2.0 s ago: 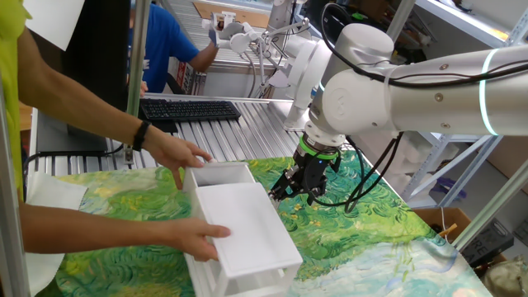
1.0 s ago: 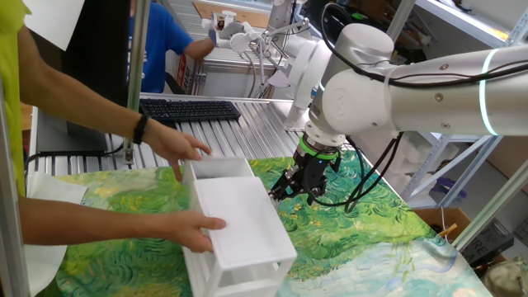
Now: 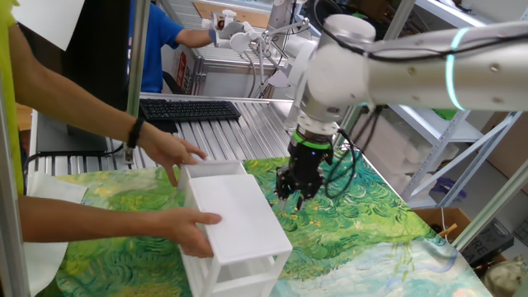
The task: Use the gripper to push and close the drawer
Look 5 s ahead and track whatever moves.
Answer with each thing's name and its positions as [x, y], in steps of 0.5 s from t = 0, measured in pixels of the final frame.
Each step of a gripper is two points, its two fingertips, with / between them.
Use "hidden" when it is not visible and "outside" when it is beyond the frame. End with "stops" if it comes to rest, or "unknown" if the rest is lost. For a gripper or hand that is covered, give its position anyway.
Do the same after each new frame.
gripper: [280, 208]/[297, 208] [287, 209]/[290, 209] [290, 209]/[290, 209] [290, 201]/[290, 201] [281, 185]/[281, 185] [280, 191]/[280, 191] [279, 196]/[279, 196] [279, 196]/[279, 196] [273, 185]/[273, 185] [276, 172]/[276, 172] [276, 173]/[276, 173]

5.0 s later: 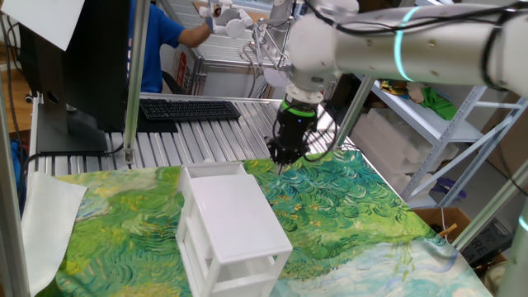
gripper: [276, 174]/[276, 174] [276, 173]/[276, 173] [276, 173]/[276, 173] [276, 173]/[276, 173] [276, 172]/[276, 172] [271, 158]/[271, 158] [264, 146]/[264, 146] stops

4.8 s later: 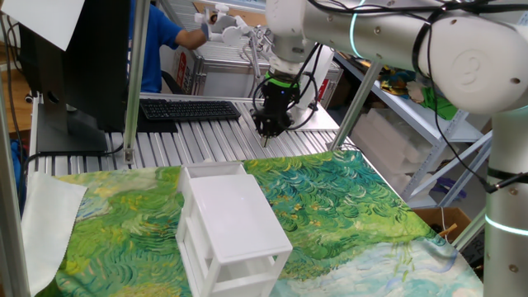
gripper: [262, 146]/[262, 146] [262, 145]/[262, 145] [262, 146]/[262, 146] [262, 145]/[262, 145] [262, 145]/[262, 145] [262, 144]/[262, 144] [263, 145]/[263, 145] [262, 144]/[262, 144] [262, 145]/[262, 145] [251, 140]/[251, 140] [246, 148]/[246, 148]

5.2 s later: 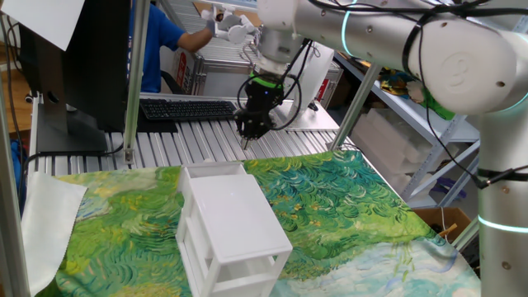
gripper: [241, 149]/[241, 149] [236, 152]/[236, 152] [230, 151]/[230, 151] [231, 152]/[231, 152] [228, 150]/[228, 150] [221, 152]/[221, 152] [217, 156]/[217, 156] [215, 158]/[215, 158] [214, 159]/[214, 159] [215, 164]/[215, 164] [216, 166]/[216, 166]

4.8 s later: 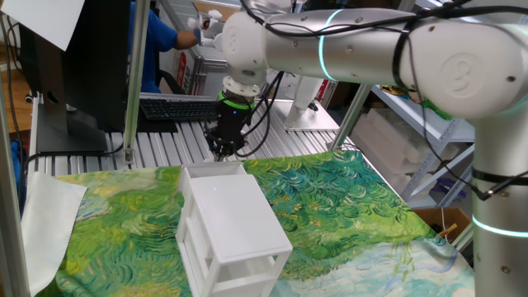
white plastic drawer cabinet: [232, 237] [232, 237] [232, 237] [232, 237] [232, 238] [233, 240] [233, 240] [234, 242] [236, 245] stops
white plastic drawer: [222, 208] [223, 210] [224, 212] [225, 216] [229, 224] [231, 229] [231, 229] [232, 231] [235, 235] stops
gripper: [215, 164]/[215, 164] [217, 168]/[217, 168] [220, 173]/[220, 173] [219, 175]/[219, 175] [222, 183]/[222, 183] [225, 188]/[225, 188] [226, 187]/[226, 187] [227, 188]/[227, 188] [229, 194]/[229, 194] [229, 194]/[229, 194] [232, 198]/[232, 198]

